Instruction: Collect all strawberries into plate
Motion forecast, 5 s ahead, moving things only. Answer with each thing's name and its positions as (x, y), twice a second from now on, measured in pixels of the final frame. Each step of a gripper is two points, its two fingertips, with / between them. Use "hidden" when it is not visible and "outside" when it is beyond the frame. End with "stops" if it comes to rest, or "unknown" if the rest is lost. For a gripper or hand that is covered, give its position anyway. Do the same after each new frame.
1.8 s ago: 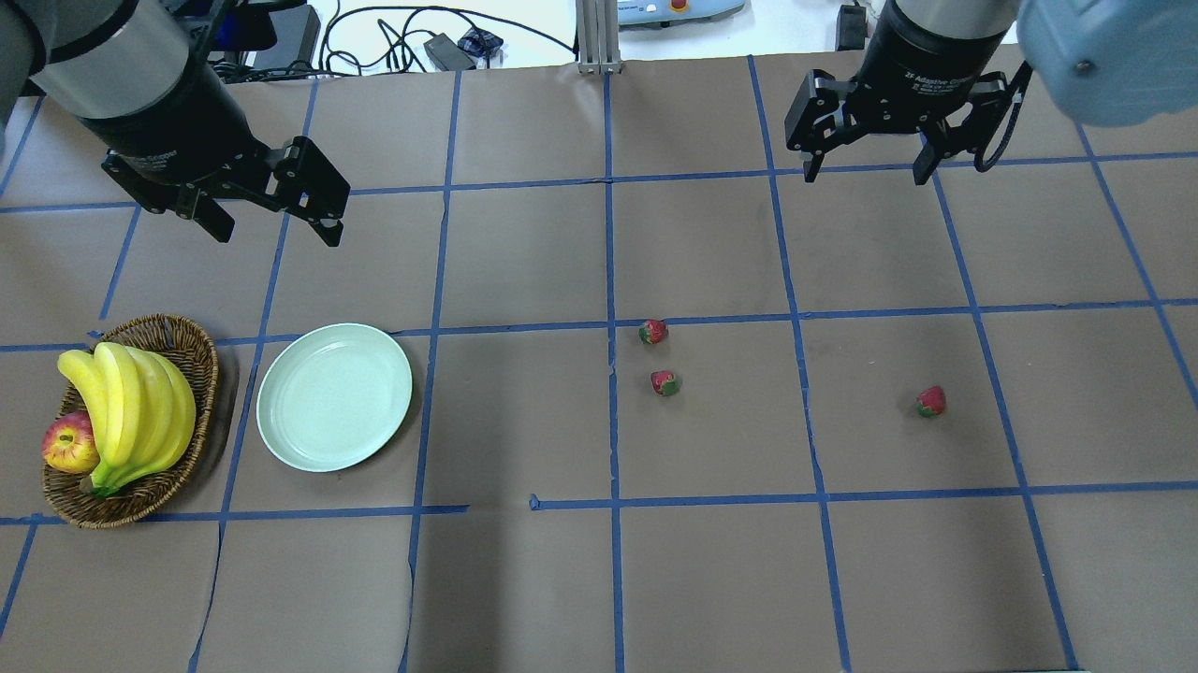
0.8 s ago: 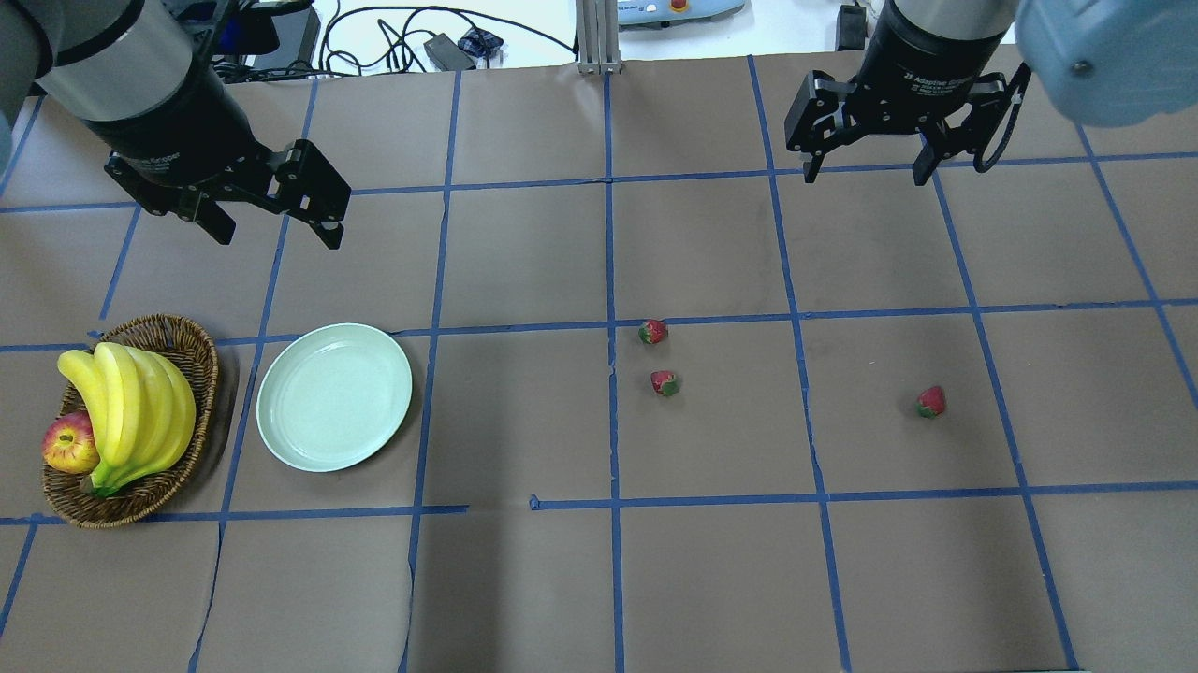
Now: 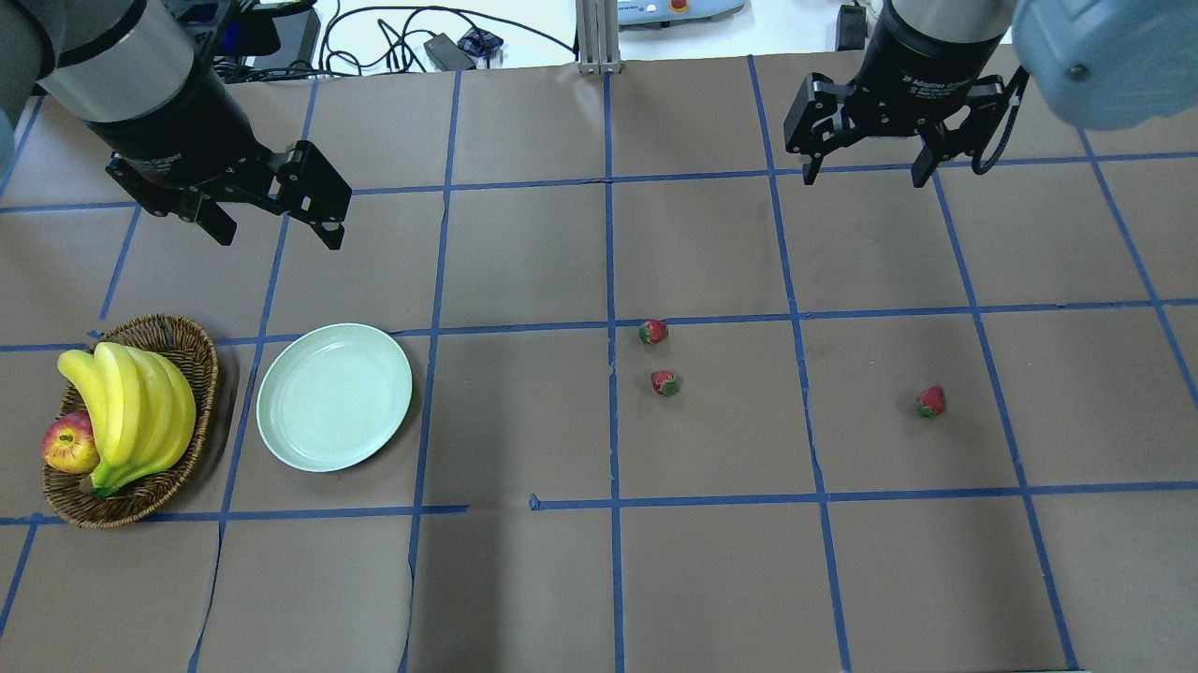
red strawberry: (930, 402) (930, 402) (930, 402) (930, 402) (930, 402) (931, 402) (932, 401) (936, 388) (915, 358) (807, 318) (665, 311)
robot's right gripper: (811, 177)/(911, 180) (825, 212)/(921, 210) (900, 279)/(987, 270) (907, 346)/(982, 333) (891, 398)/(958, 385) (898, 411)/(965, 398) (911, 413)/(956, 405) (921, 410)/(945, 406) (916, 368)/(942, 365) (804, 327)/(830, 326) (648, 310)/(674, 313)

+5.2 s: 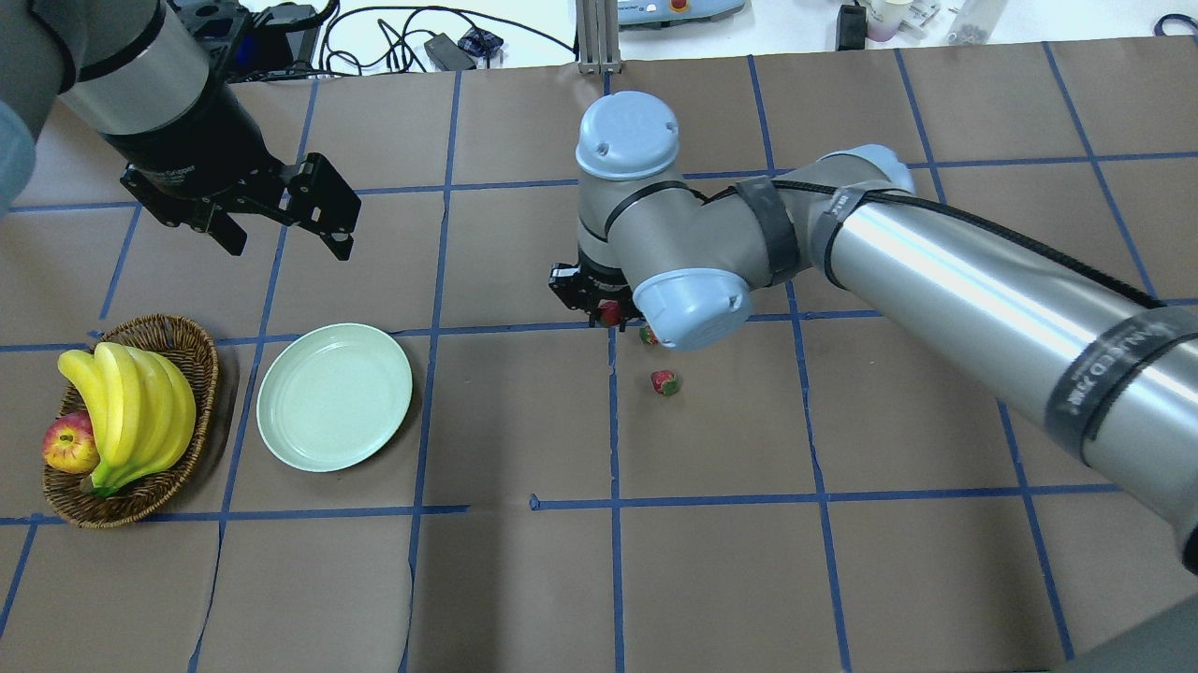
red strawberry: (606, 312) (561, 361) (548, 387) (548, 391) (548, 391) (548, 391) (548, 391) (548, 391) (548, 391) hidden hidden
red strawberry: (665, 383) (665, 383) (665, 383) (665, 383) (665, 383) (665, 383) (665, 383) (665, 378) (636, 348) (597, 357) (556, 374)
robot's right gripper: (598, 320)/(623, 324) (544, 376)/(568, 381) (532, 384)/(573, 391) (573, 347)/(641, 352) (613, 374)/(681, 368) (626, 394)/(692, 385) (639, 394)/(691, 386) (653, 391)/(677, 388) (629, 359)/(653, 358) (544, 345)/(568, 350) (490, 383)/(513, 389)

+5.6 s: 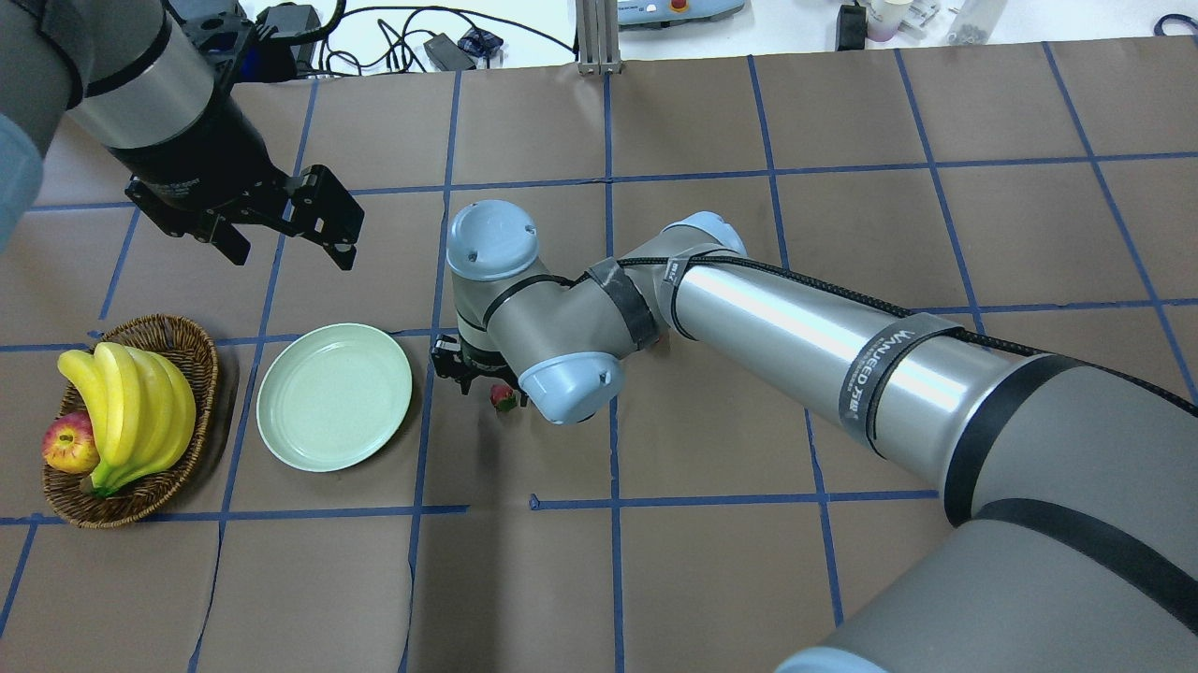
red strawberry: hidden hidden hidden (653, 331) (653, 331) (656, 332) (658, 330) (615, 326) (554, 344) (505, 360) (495, 341)
robot's right gripper: (473, 387)/(523, 398) (497, 335)/(567, 345) (584, 317)/(652, 320) (635, 325)/(701, 331) (638, 328)/(700, 336) (638, 328)/(694, 336) (649, 332)/(673, 336) (618, 316)/(641, 322) (524, 332)/(547, 339) (498, 372)/(522, 379) (481, 353)/(533, 368)

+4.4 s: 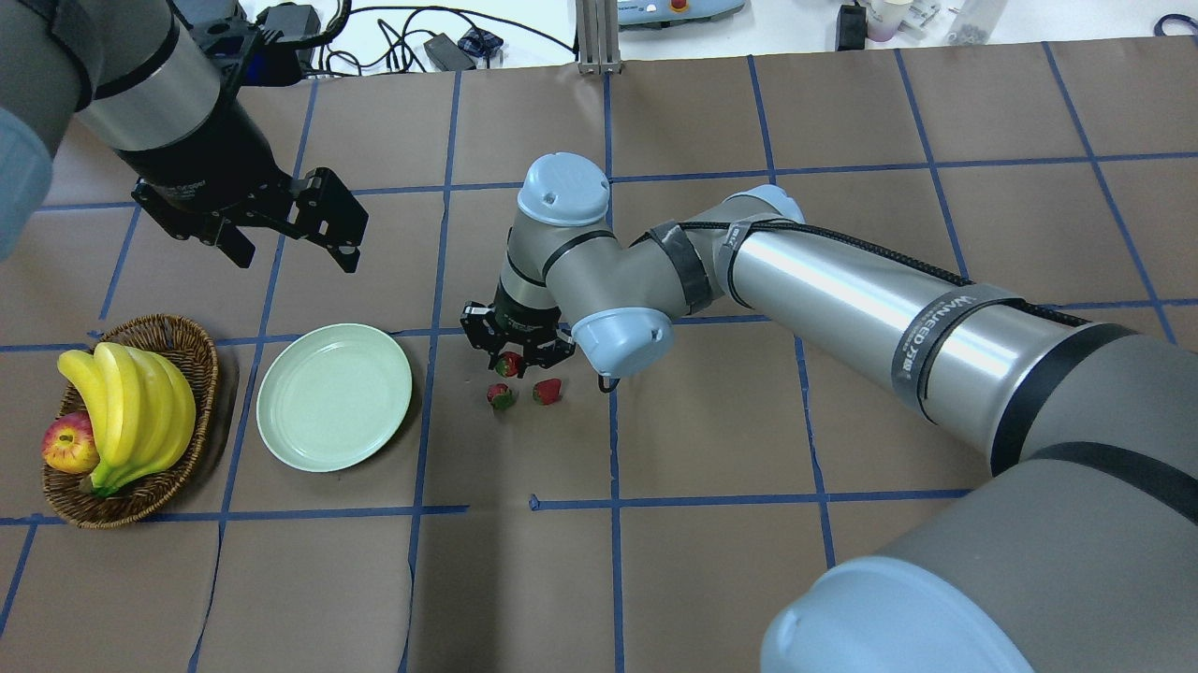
red strawberry: (507, 365) (498, 346) (489, 327) stops
robot's right gripper: (497, 360)/(521, 368) (492, 367)/(529, 378) (472, 316)/(540, 335) (571, 258)/(647, 278) (701, 211)/(788, 225) (795, 225)/(892, 224) (821, 210)/(923, 213) (813, 196)/(917, 203) (825, 184)/(929, 188) (826, 204)/(931, 206) (829, 221)/(934, 223)

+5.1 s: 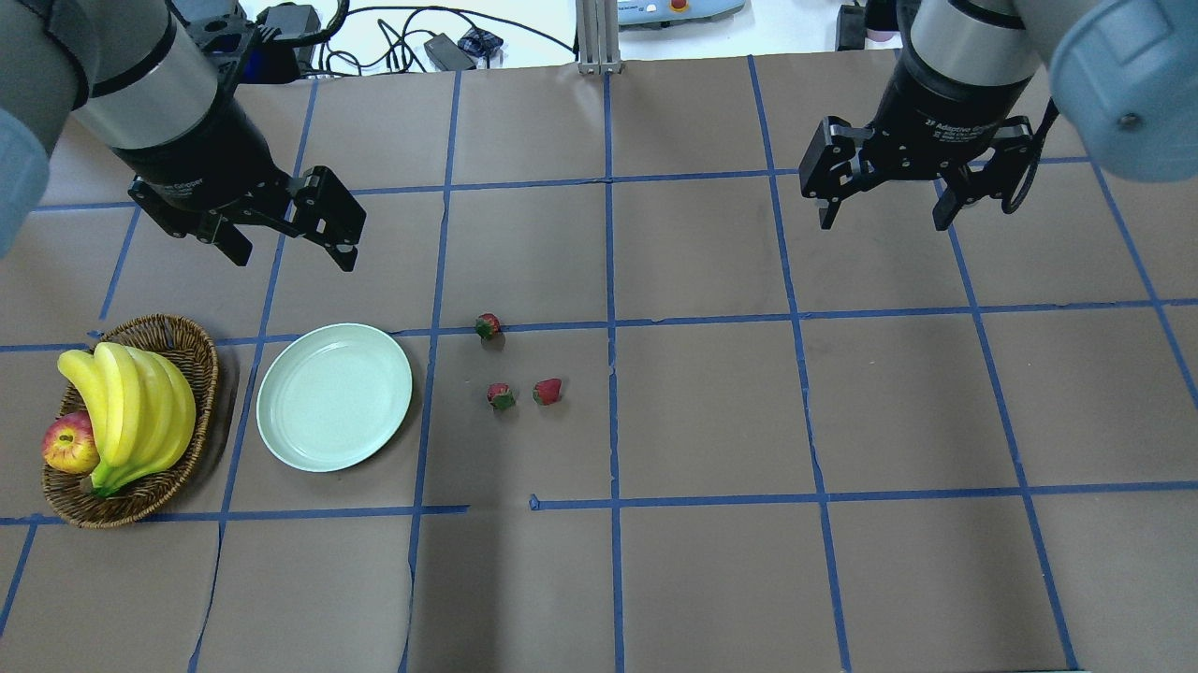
red strawberry: (489, 327) (489, 327) (489, 327) (489, 327) (489, 327) (489, 327) (489, 327) (481, 325) (465, 320) (416, 344) (370, 375)
robot's left gripper: (251, 258)/(348, 262) (265, 269)/(360, 272) (328, 289)/(414, 288) (373, 265)/(447, 262) (412, 273)/(479, 270) (448, 298)/(509, 298) (461, 317)/(516, 318) (472, 329)/(505, 330) (462, 326)/(484, 327) (410, 344)/(433, 347) (349, 411)/(371, 417)

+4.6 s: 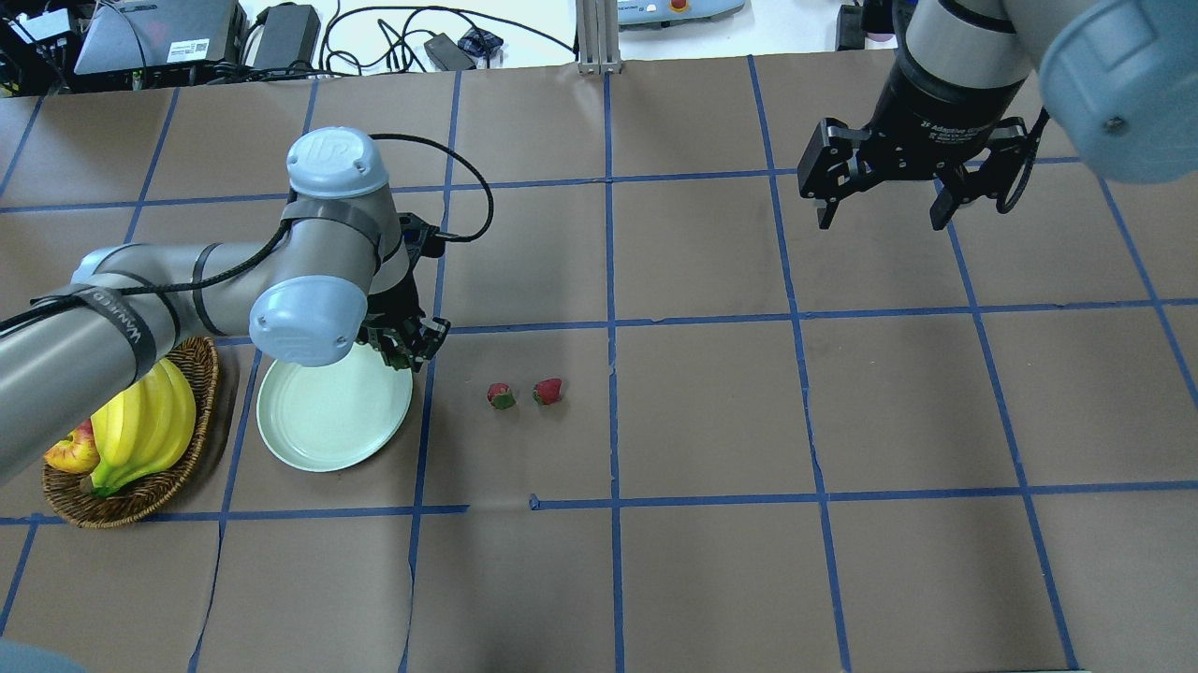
red strawberry: (500, 396) (500, 396) (500, 396) (500, 396) (500, 396) (500, 396) (461, 385) (419, 374) (371, 379) (340, 430) (322, 443)
red strawberry: (399, 353) (357, 385) (316, 416) (288, 420) stops
robot's left gripper: (392, 362)/(415, 367) (340, 420)/(362, 427) (330, 394)/(391, 407) (405, 372)/(473, 369) (451, 384)/(515, 372) (467, 395)/(521, 386) (484, 395)/(508, 392) (450, 373)/(473, 373) (361, 376)/(385, 380) (334, 394)/(364, 401) (349, 363)/(417, 372)

